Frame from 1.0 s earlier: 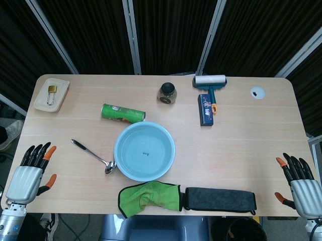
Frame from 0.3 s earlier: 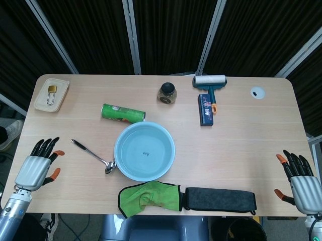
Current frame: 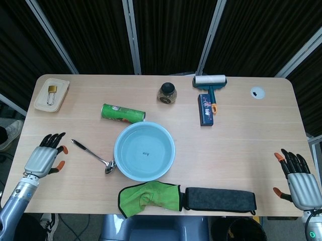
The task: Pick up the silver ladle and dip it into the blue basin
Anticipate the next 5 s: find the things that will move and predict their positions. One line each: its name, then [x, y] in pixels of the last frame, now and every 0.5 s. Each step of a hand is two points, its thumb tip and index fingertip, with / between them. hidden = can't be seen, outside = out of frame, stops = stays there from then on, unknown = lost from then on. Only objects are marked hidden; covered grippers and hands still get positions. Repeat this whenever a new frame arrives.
silver ladle: [96, 157] [96, 157] [96, 157] [96, 157] [96, 157] [95, 158] [96, 156] [96, 165] [89, 180] [94, 179] [103, 150]
left robot hand: [64, 162]/[67, 153] [75, 155]/[78, 148] [82, 154]/[85, 147] [87, 153]/[89, 146] [86, 156]/[88, 148] [85, 155]/[86, 148] [84, 155]/[84, 152] [82, 167]/[82, 164] [71, 182]/[72, 177] [76, 178]/[77, 174] [87, 151]/[87, 147]
right robot hand: [274, 188]/[275, 154] [276, 187]/[279, 152] [279, 186]/[283, 151] [281, 185]/[286, 149] [282, 184]/[287, 148] [282, 184]/[288, 148] [281, 184]/[286, 148] [279, 185]/[284, 150] [278, 188]/[283, 153] [277, 190]/[281, 154] [279, 188]/[285, 152]

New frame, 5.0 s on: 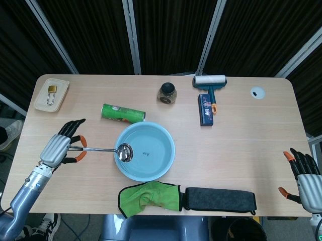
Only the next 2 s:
silver ladle: [102, 150] [120, 145] [132, 145] [135, 149] [135, 149]
left robot hand: [86, 151]/[86, 147] [104, 145]/[105, 141] [116, 143]/[117, 140] [119, 147]/[120, 143] [119, 148]/[120, 144]
right robot hand: [279, 188]/[284, 152] [282, 187]/[288, 151] [287, 186]/[295, 150] stops

